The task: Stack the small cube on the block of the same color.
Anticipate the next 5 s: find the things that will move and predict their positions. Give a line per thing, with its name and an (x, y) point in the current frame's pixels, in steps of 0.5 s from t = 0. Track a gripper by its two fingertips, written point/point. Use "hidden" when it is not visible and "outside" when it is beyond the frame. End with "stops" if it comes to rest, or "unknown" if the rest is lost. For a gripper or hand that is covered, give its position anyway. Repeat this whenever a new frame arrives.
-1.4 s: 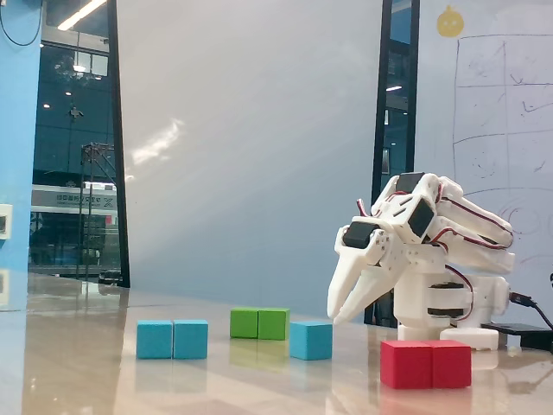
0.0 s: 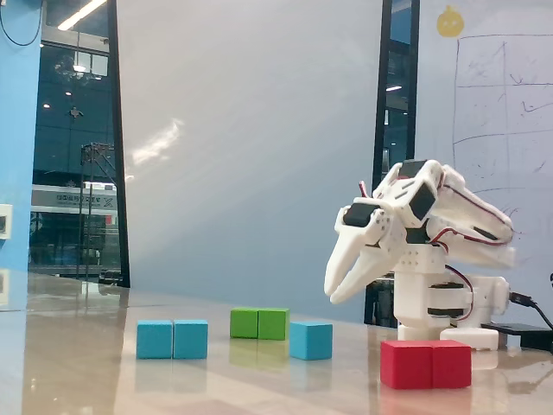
small blue cube: (311, 341) (311, 341) (311, 341) (311, 341) (311, 341) (311, 341) (311, 340) (308, 341) (308, 341) (310, 341) (299, 319)
gripper: (333, 300)/(331, 298) (323, 259)/(321, 257) (331, 283)/(329, 283) (322, 299)/(291, 298) (320, 314)/(271, 314) (323, 327)/(275, 328) (326, 327)/(278, 327) (324, 320)/(275, 316) (332, 334)/(284, 338) (328, 352)/(291, 356) (321, 352)/(298, 353)

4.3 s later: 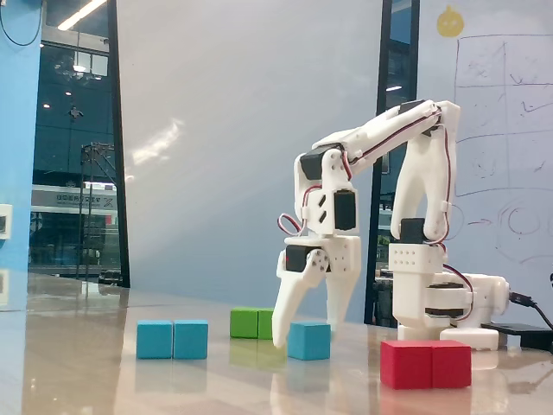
small blue cube: (308, 341) (311, 341) (281, 287) (219, 257) (192, 284) (183, 293) (188, 295) (191, 297) (191, 305) stops
gripper: (329, 347)/(281, 353) (324, 353)/(301, 355) (293, 312)/(269, 308) (225, 260)/(200, 252) (202, 300)/(176, 295) (193, 308)/(167, 303) (199, 309)/(173, 305) (203, 318)/(177, 316) (204, 321)/(166, 318) (201, 319)/(150, 314) (193, 312)/(144, 307)

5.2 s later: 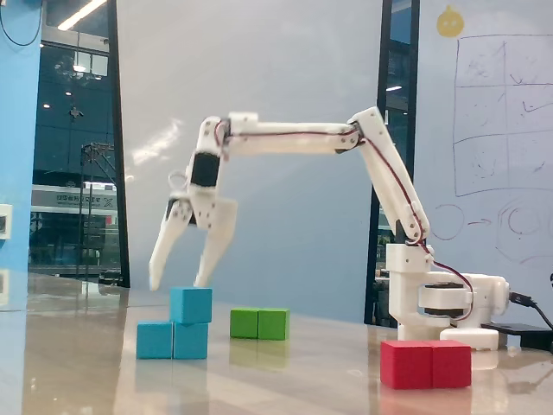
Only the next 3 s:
gripper: (189, 296)/(156, 290) (242, 269)/(238, 267) (315, 293)/(312, 291) (325, 317)/(322, 313) (329, 314)/(326, 311) stops

